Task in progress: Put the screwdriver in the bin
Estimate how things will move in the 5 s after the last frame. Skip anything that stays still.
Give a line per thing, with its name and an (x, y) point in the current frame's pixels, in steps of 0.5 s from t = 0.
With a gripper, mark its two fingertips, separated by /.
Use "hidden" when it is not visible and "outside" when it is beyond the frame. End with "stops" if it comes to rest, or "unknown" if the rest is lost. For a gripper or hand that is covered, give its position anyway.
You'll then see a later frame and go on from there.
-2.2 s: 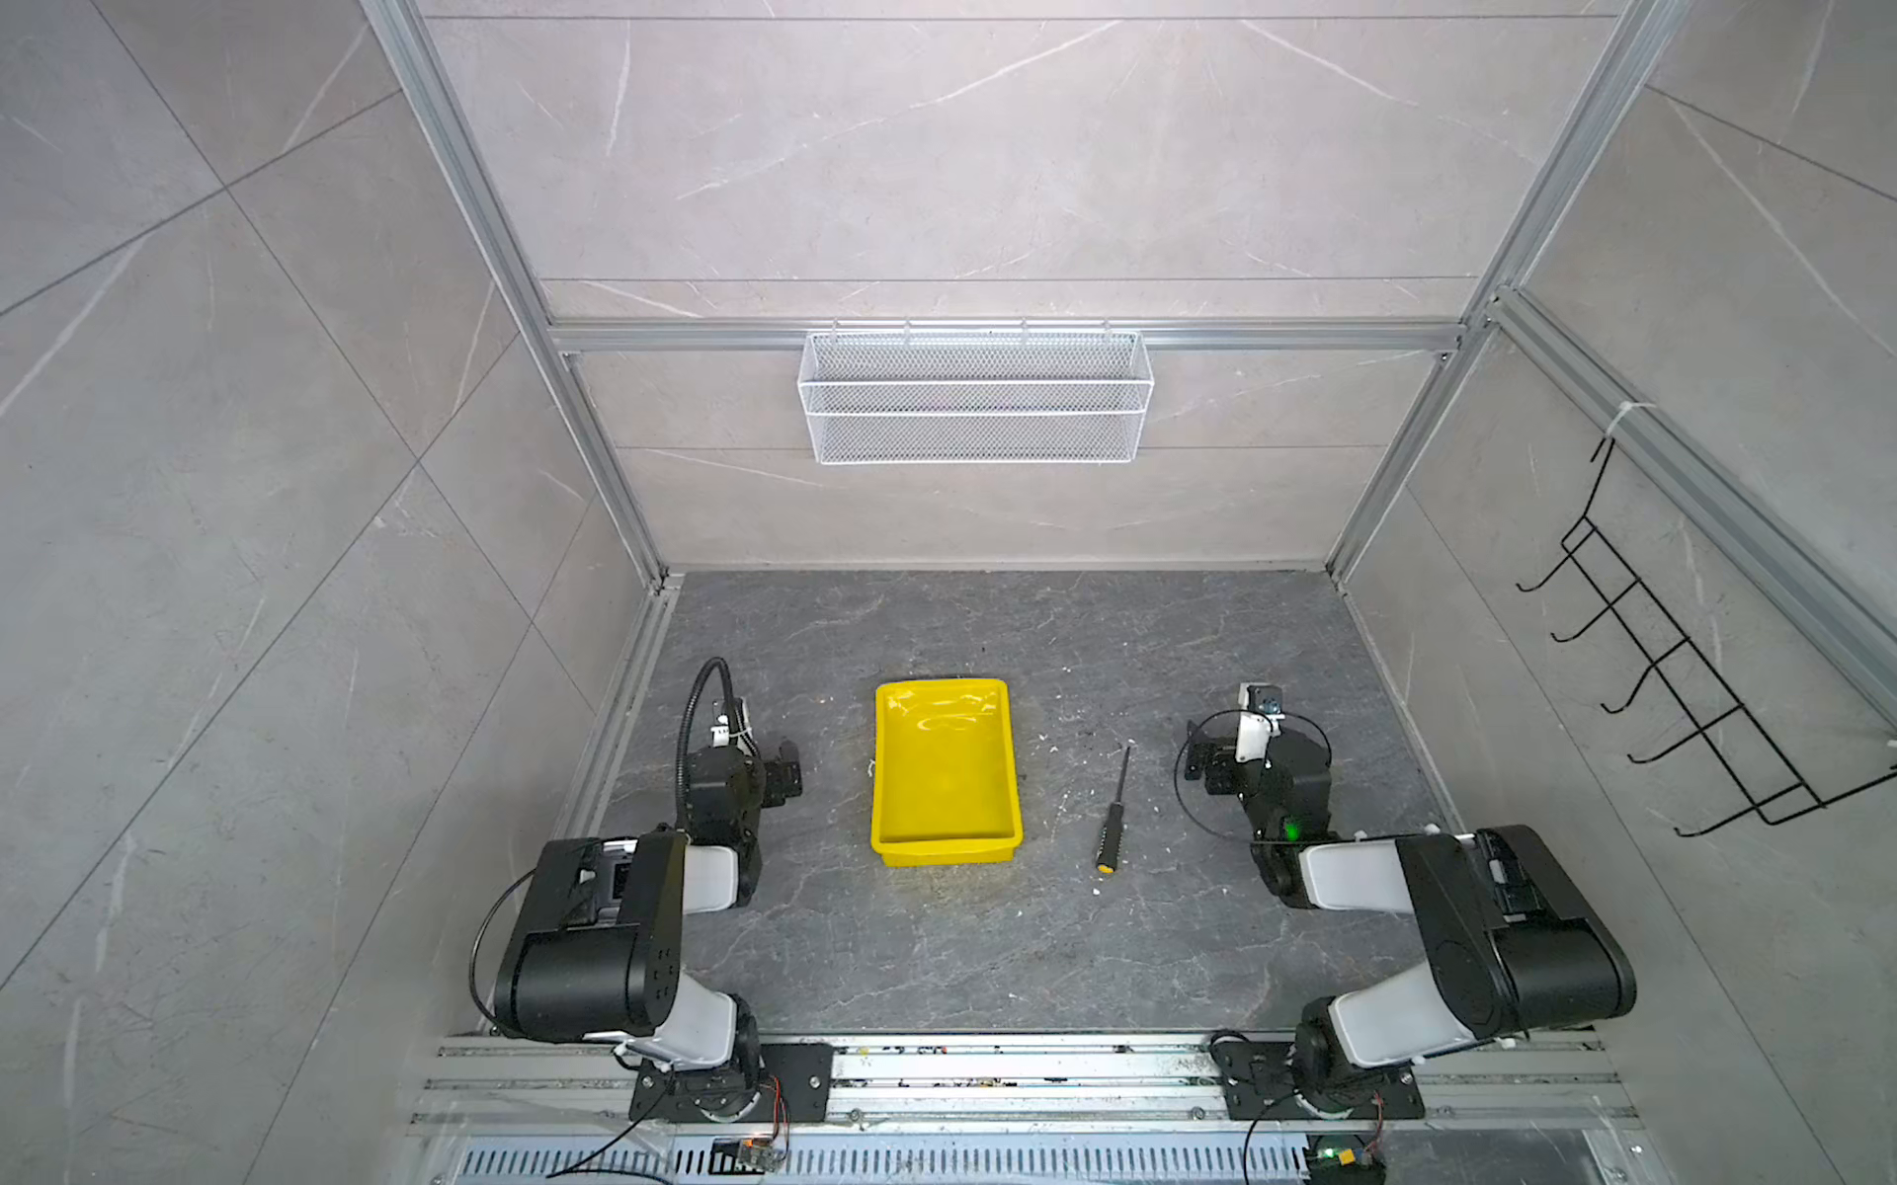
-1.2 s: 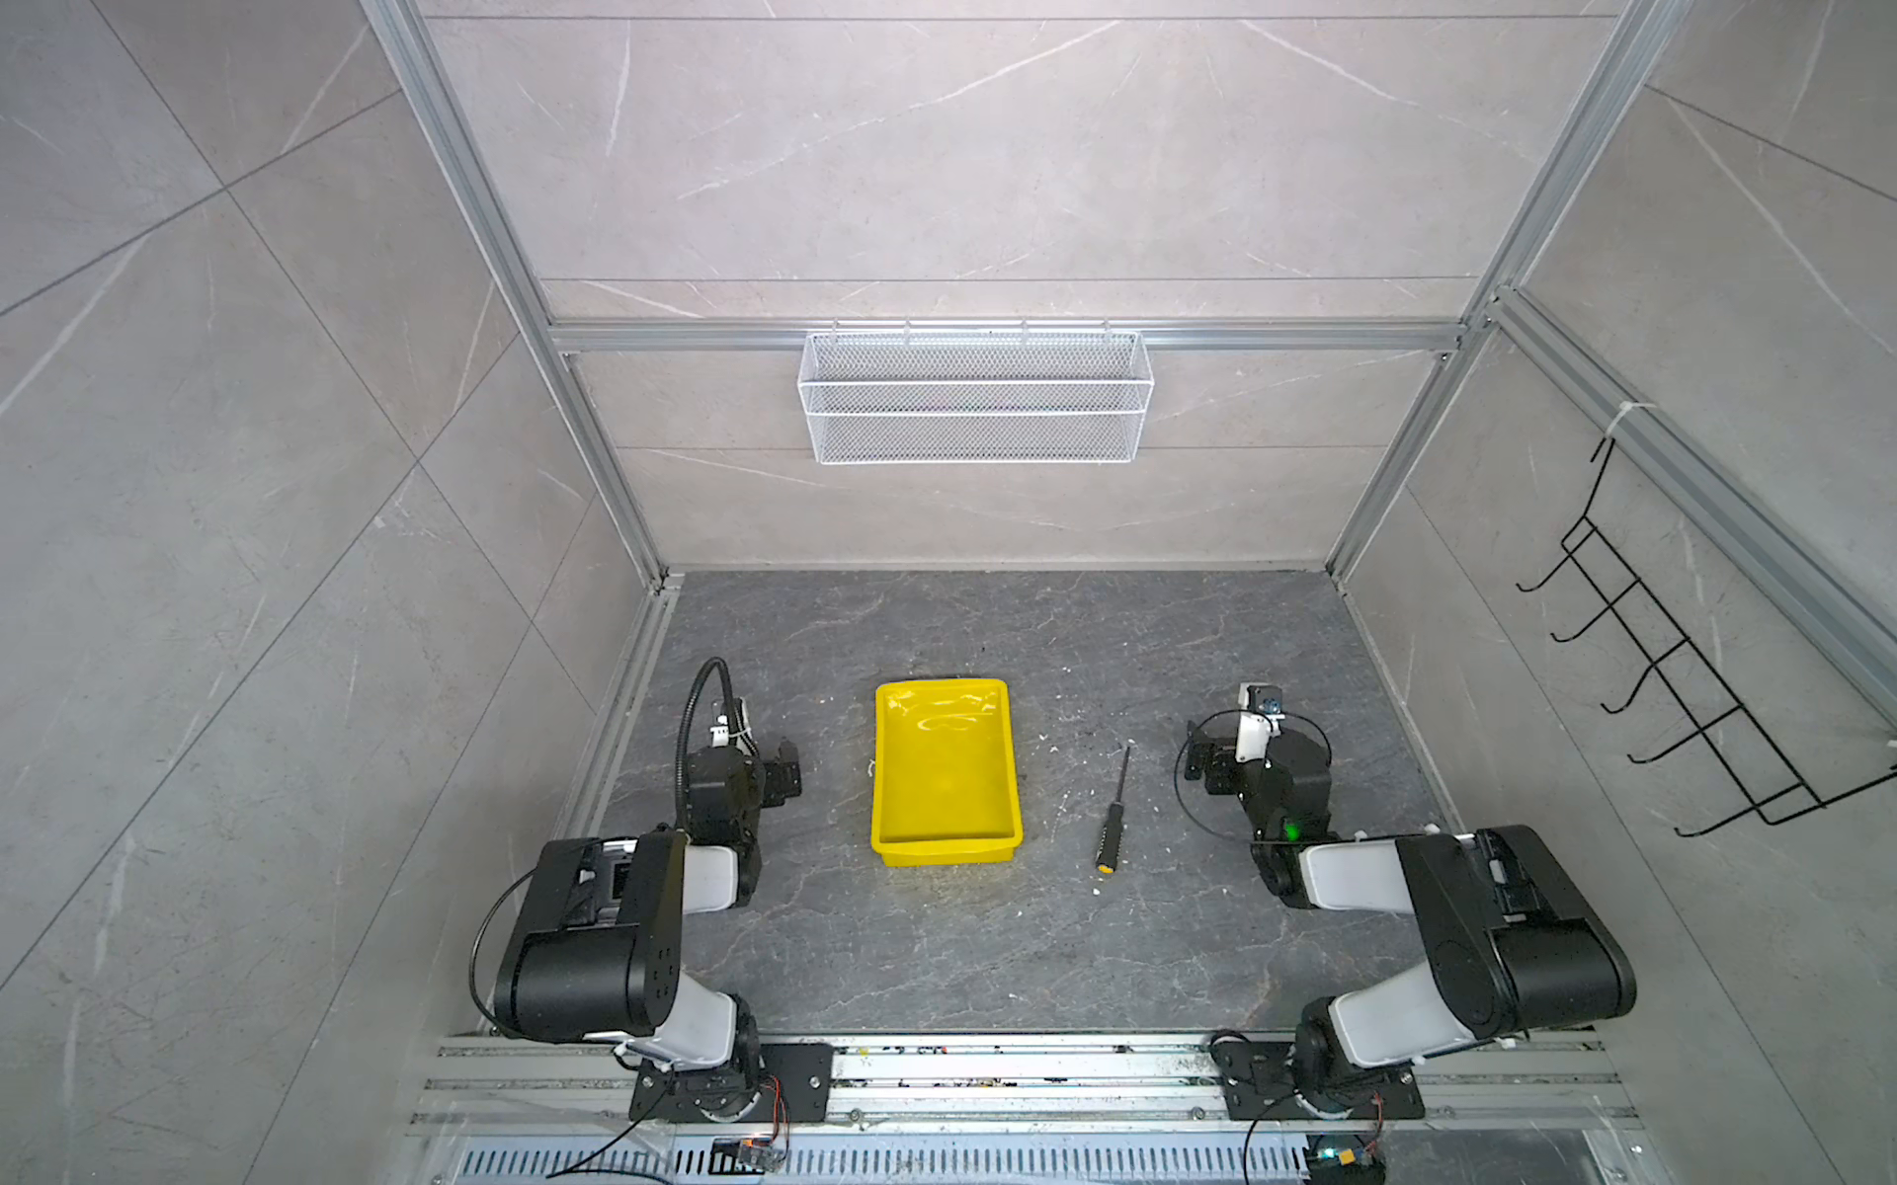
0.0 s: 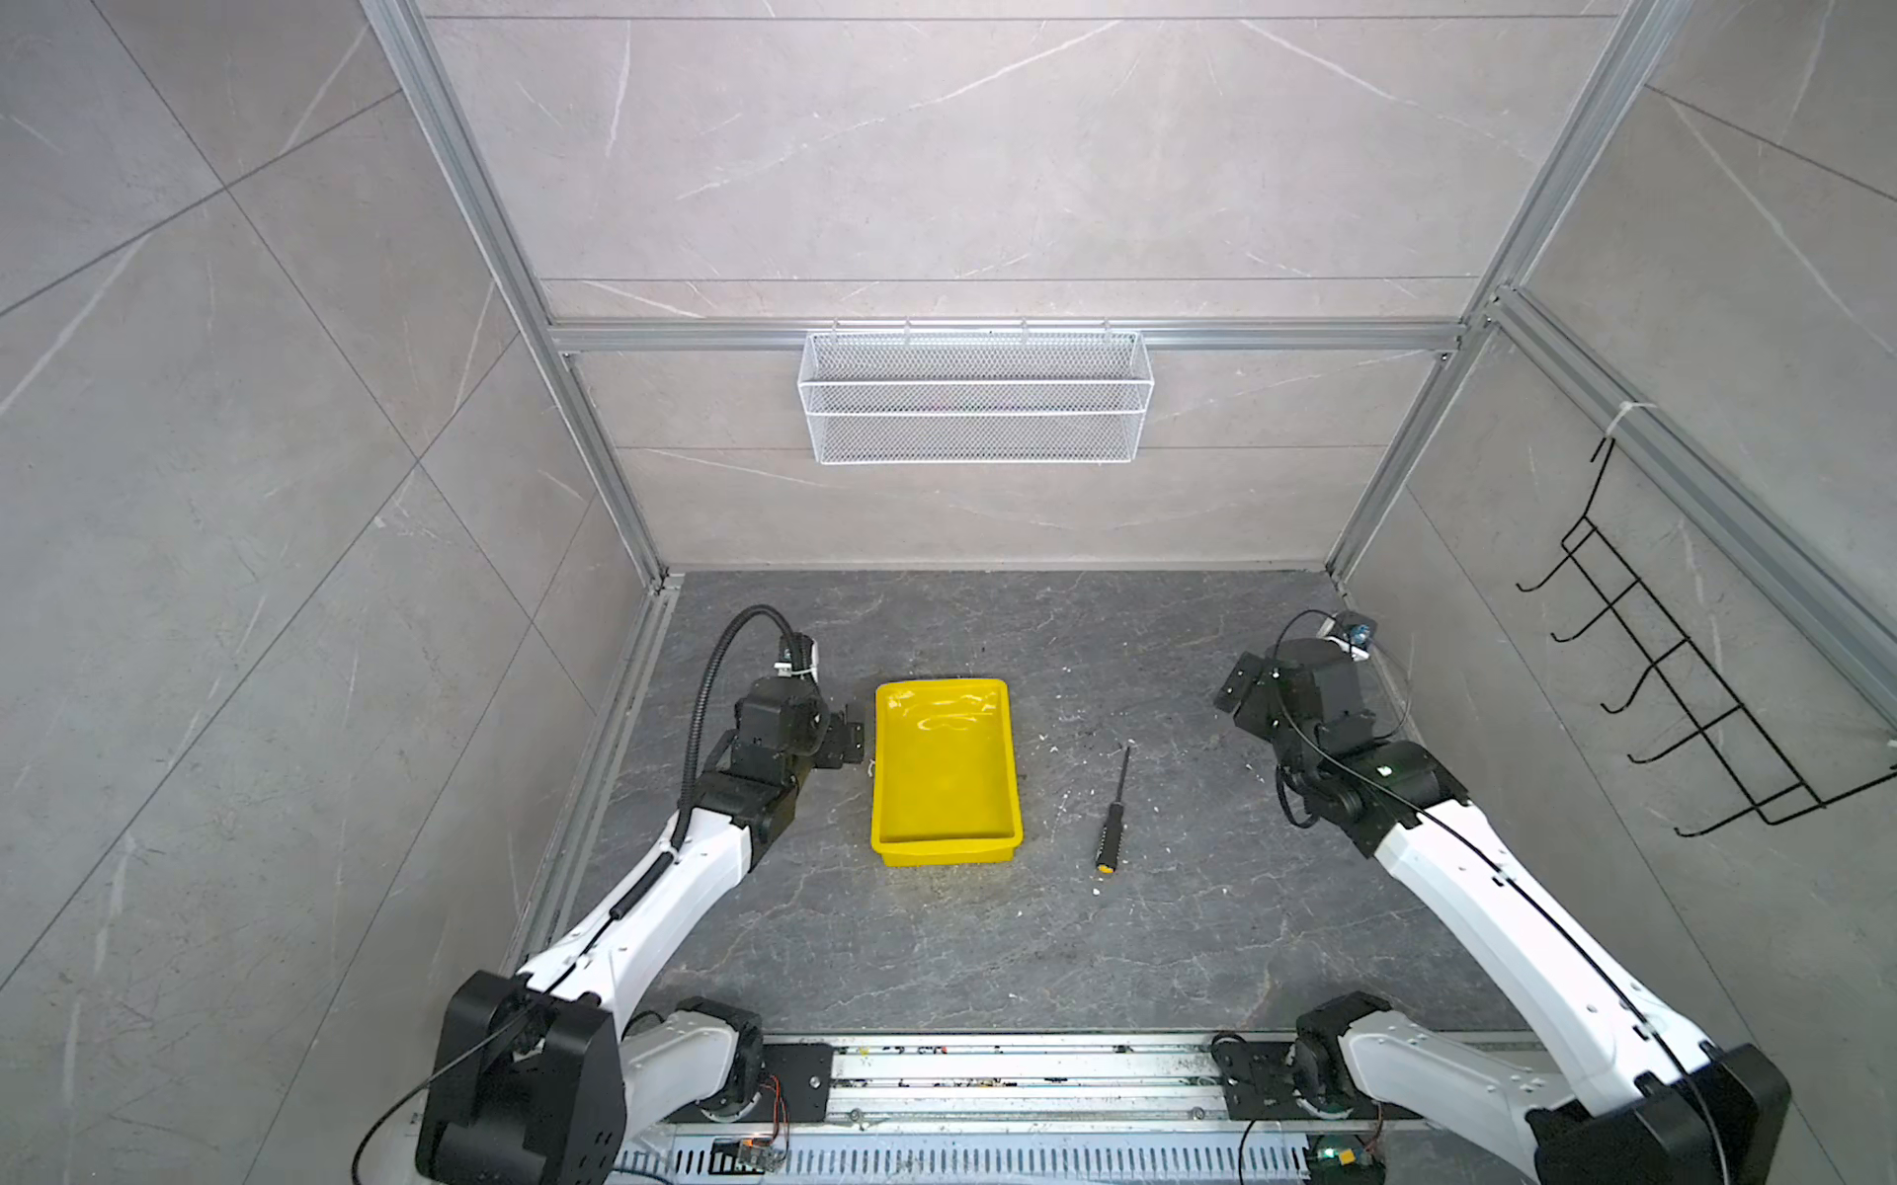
left gripper: (779, 714)/(821, 714) (771, 720)/(809, 738) (744, 714)/(768, 744) (775, 704)/(793, 734) (814, 728)/(835, 754) (811, 739)/(832, 766) (809, 747)/(830, 773) (812, 744)/(832, 771) (814, 741)/(835, 767) (810, 753)/(829, 781) (806, 770)/(824, 800)
right gripper: (1266, 681)/(1304, 699) (1221, 773)/(1260, 785) (1186, 782)/(1227, 791) (1168, 790)/(1210, 793) (1133, 791)/(1176, 791) (1107, 809)/(1148, 811) (1090, 825)/(1124, 828) (1096, 828)/(1119, 829) (1102, 826)/(1120, 826) (1061, 777)/(1079, 777) (963, 738)/(981, 738)

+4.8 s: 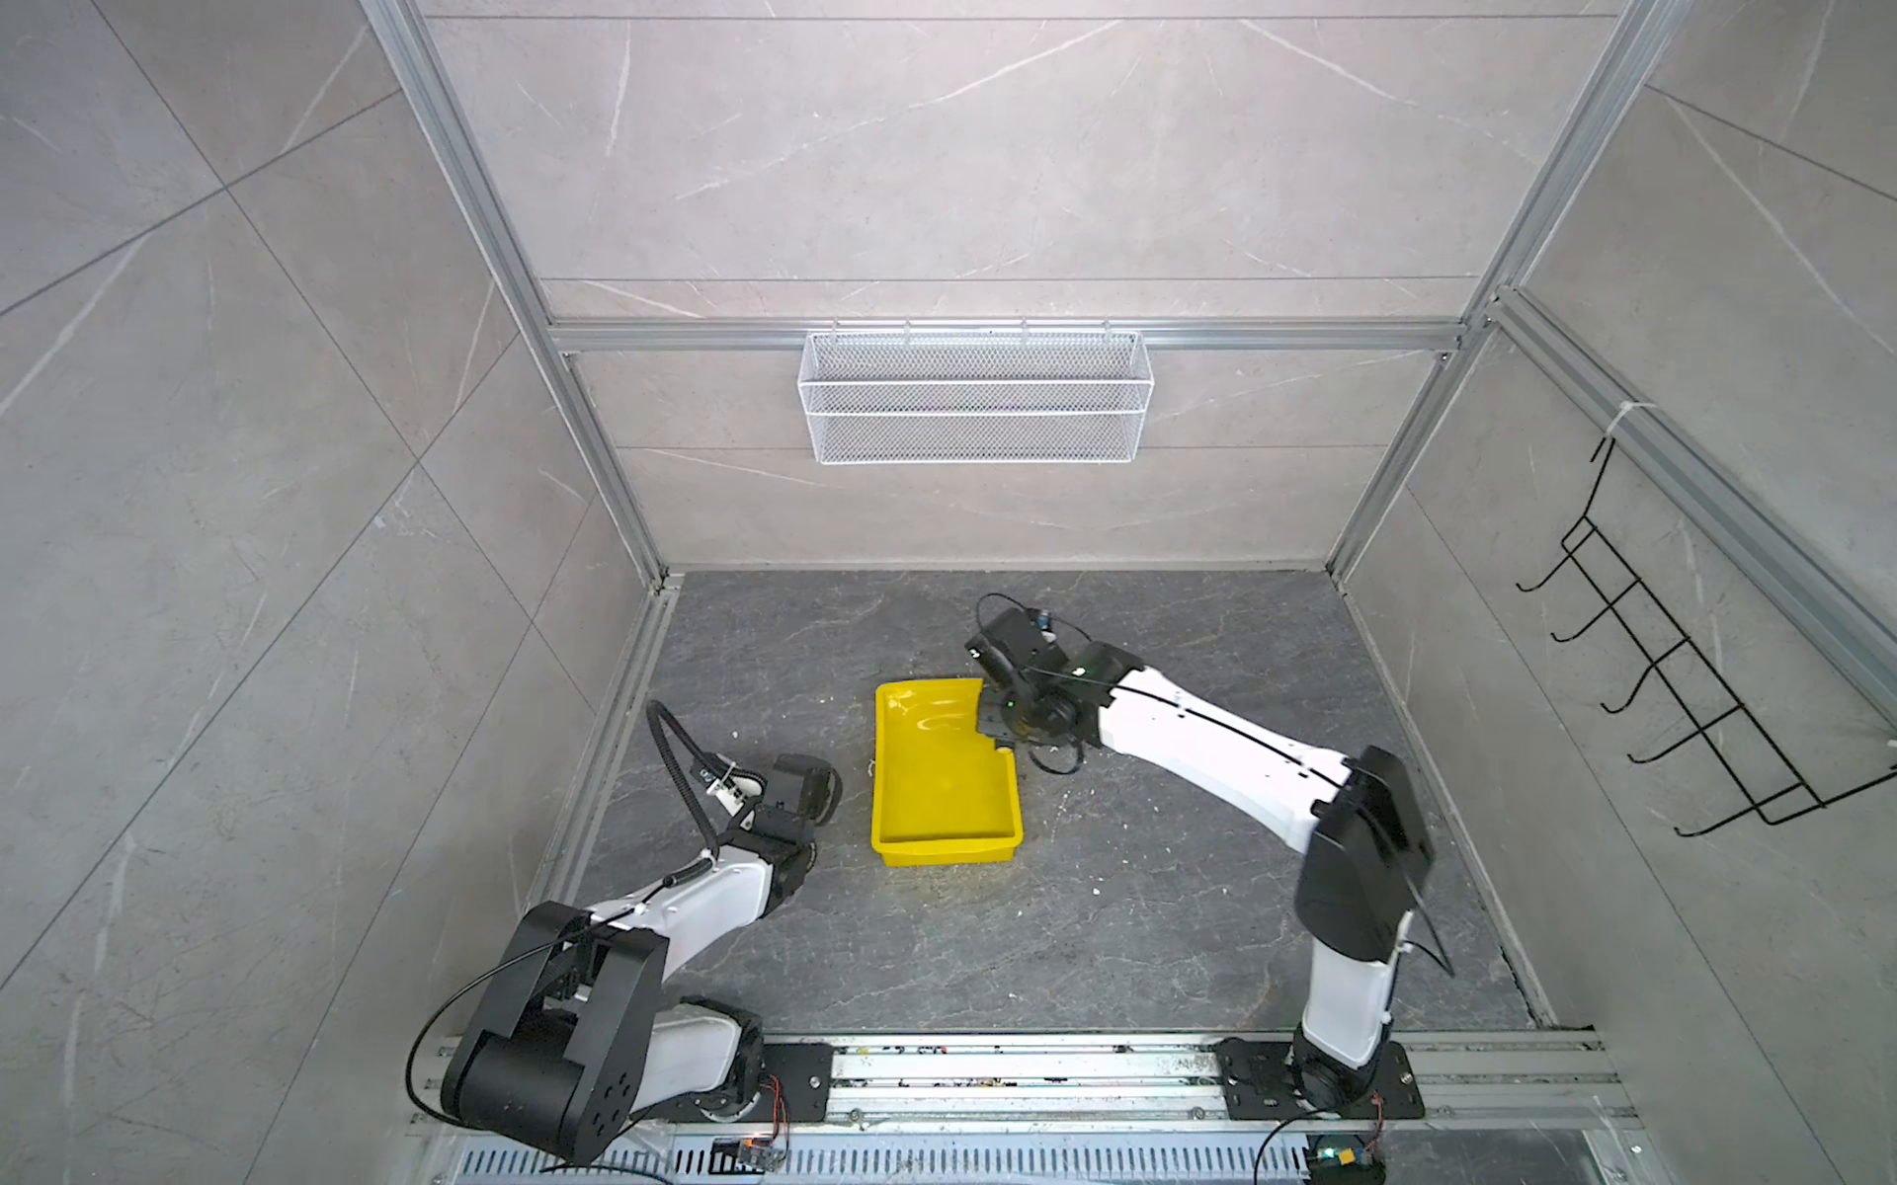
black and yellow screwdriver: hidden (928, 744) (918, 764) (915, 777) stops
left gripper: (806, 770)/(824, 800) (806, 770)/(824, 800) (808, 762)/(826, 792) (809, 758)/(827, 788) (809, 758)/(827, 788) (809, 758)/(827, 788) (809, 758)/(827, 788) (809, 754)/(827, 784) (813, 734)/(832, 762) (817, 726)/(844, 748) (806, 729)/(845, 739)
right gripper: (1002, 720)/(1020, 720) (919, 758)/(937, 758) (909, 779)/(927, 779) (902, 792)/(930, 792) (927, 766)/(966, 766) (1100, 751)/(1141, 753) (1220, 771)/(1261, 779) (1246, 762)/(1288, 768) (1241, 748)/(1282, 754) (1238, 737)/(1279, 740) (1239, 732)/(1280, 732)

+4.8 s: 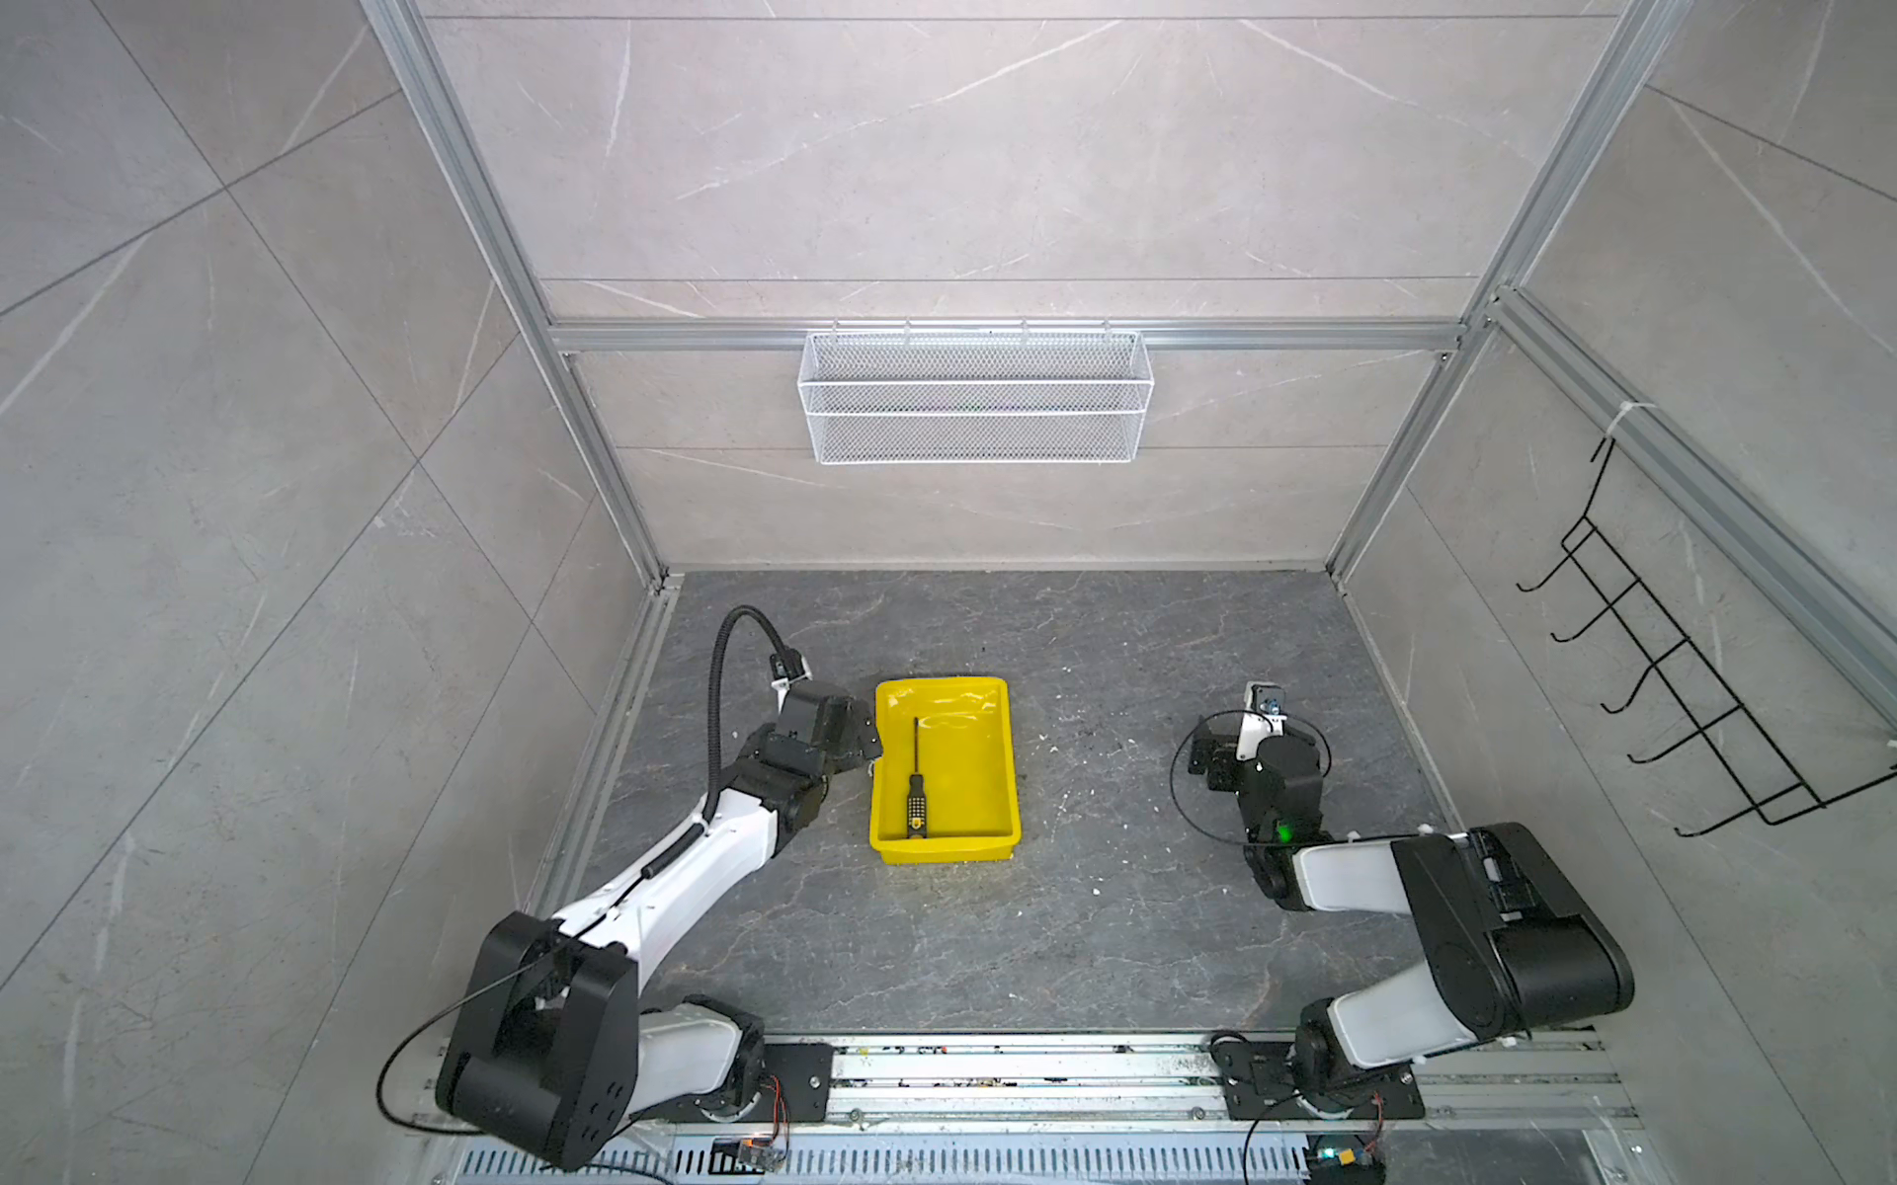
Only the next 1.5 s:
left gripper: (812, 726)/(851, 738) (794, 735)/(833, 741) (771, 738)/(809, 744) (726, 741)/(765, 741)

